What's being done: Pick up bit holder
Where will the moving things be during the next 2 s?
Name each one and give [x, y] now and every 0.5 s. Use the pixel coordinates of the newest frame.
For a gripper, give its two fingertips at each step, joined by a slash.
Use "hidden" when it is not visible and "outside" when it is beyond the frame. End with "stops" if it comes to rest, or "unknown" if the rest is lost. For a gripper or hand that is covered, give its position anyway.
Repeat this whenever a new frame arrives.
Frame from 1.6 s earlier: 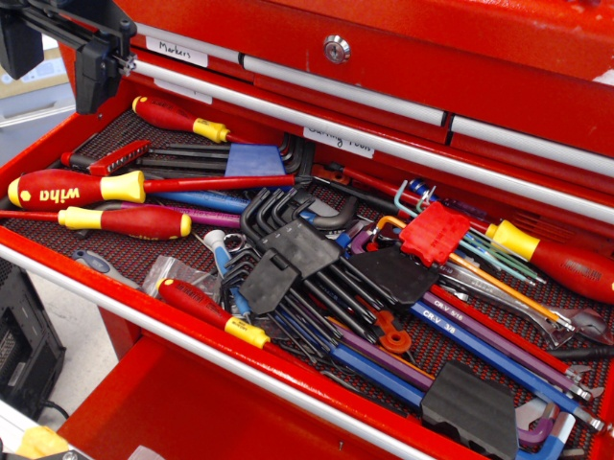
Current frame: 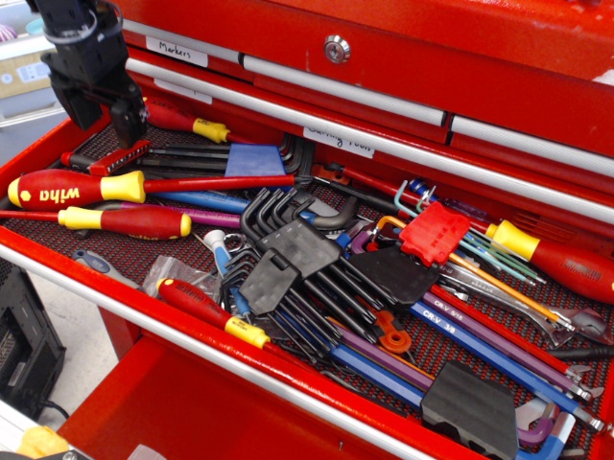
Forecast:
red bit holder: [120, 158] [120, 158] [115, 152] [104, 138] [72, 33]
black robot gripper: [86, 126]/[129, 145] [97, 145]/[129, 160] [100, 150]/[124, 163] [91, 135]/[112, 146] [63, 38]/[86, 48]

